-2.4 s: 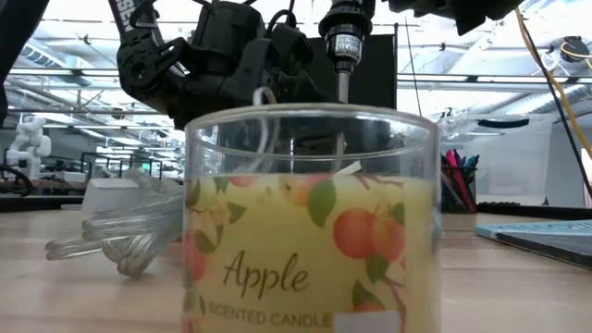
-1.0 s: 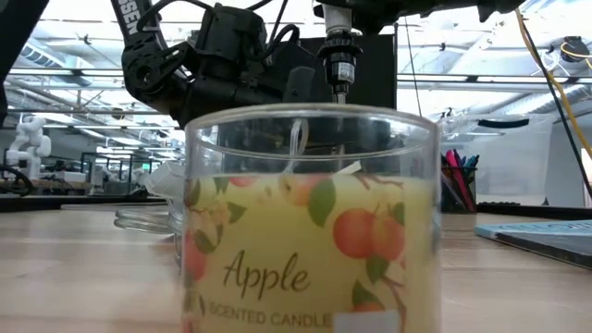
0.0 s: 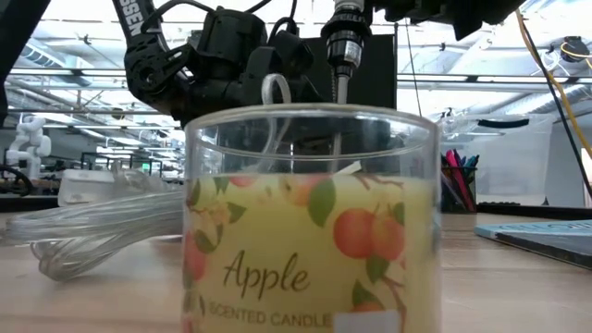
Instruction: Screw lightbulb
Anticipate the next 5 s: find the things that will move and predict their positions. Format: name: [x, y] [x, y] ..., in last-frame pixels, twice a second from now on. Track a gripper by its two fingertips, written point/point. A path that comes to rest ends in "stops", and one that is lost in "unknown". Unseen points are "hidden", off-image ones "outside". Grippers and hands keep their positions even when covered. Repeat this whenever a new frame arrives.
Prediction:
white light bulb: [351, 1] [346, 1] [342, 4] [331, 6] [320, 9] [316, 8] [322, 6] [330, 4] [339, 3] stops
metal lamp with black socket: [339, 128] [342, 130] [339, 138] [331, 141] [323, 144] [322, 144] [327, 142] [333, 139] [339, 136] stops
bundled clear power cord with plug: [109, 225] [109, 225] [111, 223] [136, 220] [161, 218] [166, 217] [155, 219] [140, 220] [126, 222] [100, 225] [98, 226]
robot's left gripper: [360, 142]/[359, 141] [363, 150]/[363, 149] [356, 155]/[358, 154] [345, 156]/[347, 156] [339, 158]/[342, 157] [340, 159]/[342, 158] [347, 160]/[349, 160] [356, 159]/[357, 158] [360, 153]/[360, 152] [358, 153]/[358, 152] [357, 156]/[356, 155]
robot's right gripper: outside outside outside/[335, 11] [328, 29]/[335, 47] [302, 24]/[323, 41] [306, 13]/[327, 26] [304, 17]/[317, 26] [312, 9]/[314, 22] outside/[318, 6] outside outside

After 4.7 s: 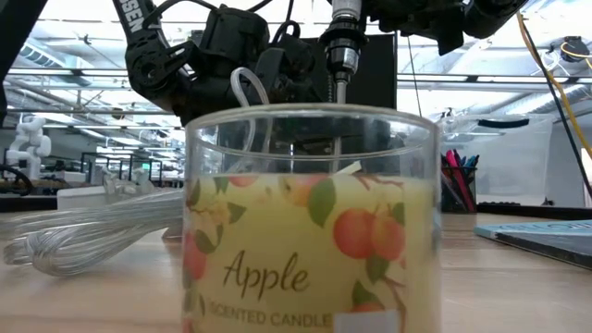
white light bulb: [347, 2] [340, 2] [340, 3] [333, 4] [326, 6] [322, 7] [327, 6] [338, 13] [352, 54] [367, 95] [392, 135]
robot's left gripper: [358, 155]/[357, 153] [357, 157]/[356, 156] [358, 162]/[358, 161] [347, 162]/[349, 162] [341, 162]/[343, 162] [340, 163]/[342, 162] [348, 165]/[349, 164] [357, 162]/[358, 162] [359, 151]/[361, 150] [349, 128]/[361, 118] [298, 70]/[302, 55]
robot's right gripper: outside outside outside/[312, 8] [316, 1]/[314, 26] outside/[323, 17] [294, 1]/[307, 17] [303, 7]/[309, 18] outside/[313, 1] [326, 69]/[328, 77] [359, 125]/[360, 130] [384, 170]/[385, 175]

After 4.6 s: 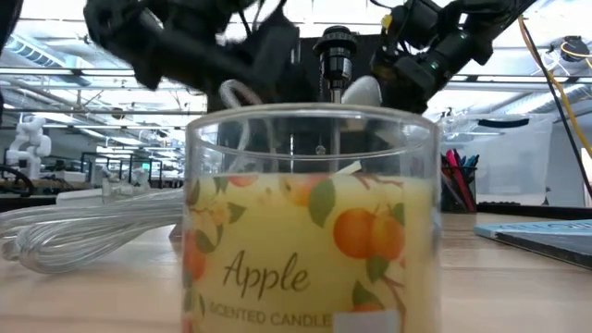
white light bulb: [370, 104] [398, 143] [415, 167] [420, 175] [426, 184] [427, 185] [427, 185] [428, 185] [429, 182] [424, 164] [435, 181]
robot's left gripper: [339, 124]/[350, 114] [283, 62]/[286, 49] [227, 95]/[231, 87] [198, 139]/[198, 139] [190, 137]/[190, 137] [190, 104]/[190, 104] [170, 93]/[170, 93] [159, 83]/[159, 83] stops
robot's right gripper: [365, 132]/[366, 138] [391, 179]/[391, 183] [407, 192]/[408, 199] [412, 199]/[416, 204] [421, 214]/[426, 218] [423, 221]/[427, 224] [424, 223]/[426, 225] [427, 225]/[428, 226] [429, 225]/[429, 226] [427, 143]/[415, 154] [476, 48]/[460, 65]

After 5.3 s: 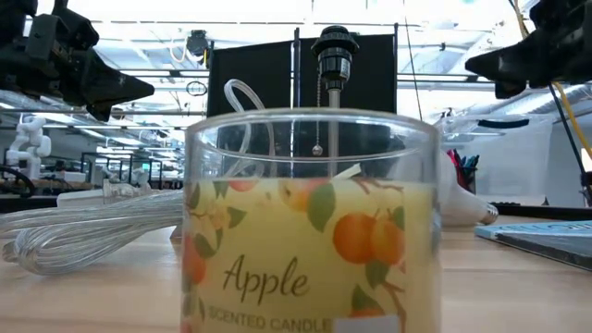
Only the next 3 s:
white light bulb: [442, 191] [466, 189] [481, 188] [475, 188] [478, 188] stops
robot's right gripper: [467, 64]/[465, 66] [463, 81]/[463, 81] stops

